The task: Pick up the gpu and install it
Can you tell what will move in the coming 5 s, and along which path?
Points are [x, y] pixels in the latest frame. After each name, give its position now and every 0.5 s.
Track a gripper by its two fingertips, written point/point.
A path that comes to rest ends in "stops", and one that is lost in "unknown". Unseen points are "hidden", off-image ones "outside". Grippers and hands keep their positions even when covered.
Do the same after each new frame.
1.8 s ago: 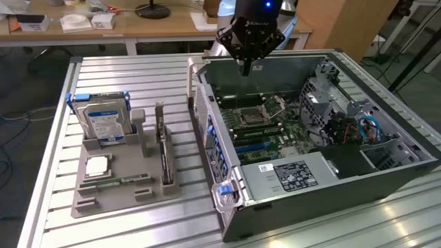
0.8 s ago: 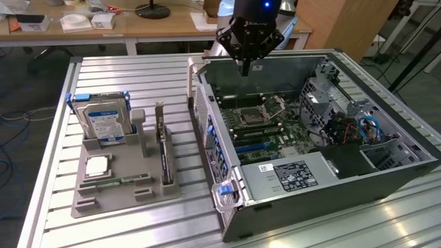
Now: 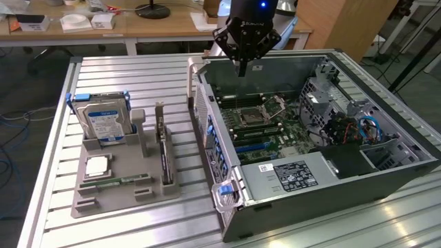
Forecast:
gripper: [240, 74]/[239, 74] [238, 75]/[237, 75] [236, 75]/[236, 75] [234, 75]/[234, 75] [233, 75]/[232, 75] [231, 76]/[231, 76] [230, 76]/[230, 76] [229, 76]/[228, 76] [227, 76]/[227, 76] stops

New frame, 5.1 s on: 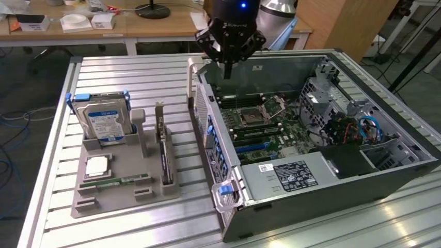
gripper: [225, 77]/[225, 77] [224, 77]/[223, 77] [222, 77]/[222, 77] [221, 78]/[220, 78] [219, 78]/[219, 78] [218, 78]/[217, 78] [216, 79]/[216, 79] [215, 79]/[215, 79] [214, 79]/[213, 79] stops

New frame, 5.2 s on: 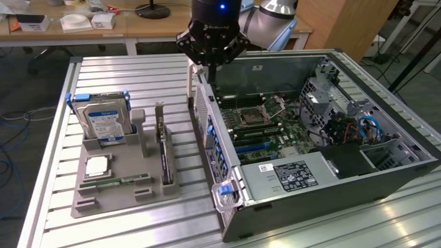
gripper: [210, 80]/[210, 80] [208, 81]/[208, 81] [207, 81]/[206, 81] [205, 81]/[205, 81] [203, 82]/[203, 82] [201, 82]/[201, 82] [200, 83]/[199, 83] [198, 84]/[198, 84] [196, 84]/[196, 84] [194, 85]/[194, 85] [192, 85]/[192, 85]

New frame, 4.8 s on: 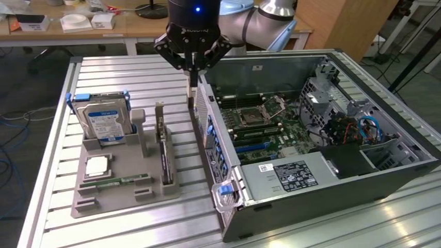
gripper: [193, 85]/[193, 85] [191, 85]/[191, 85] [189, 86]/[188, 86] [186, 87]/[186, 87] [184, 87]/[184, 87] [182, 88]/[182, 88] [180, 89]/[180, 89] [178, 90]/[178, 90] [175, 91]/[175, 91] [172, 91]/[172, 91] [170, 92]/[169, 92]

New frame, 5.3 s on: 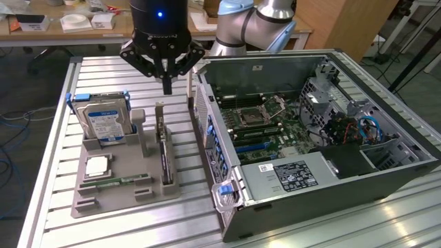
gripper: [168, 93]/[168, 93] [165, 93]/[165, 93] [162, 94]/[162, 94] [159, 94]/[159, 94] [159, 94]/[158, 95] [158, 95]/[158, 95] [158, 95]/[158, 95] [158, 95]/[158, 95] [158, 95]/[158, 95] [162, 94]/[154, 95] [167, 94]/[149, 95]

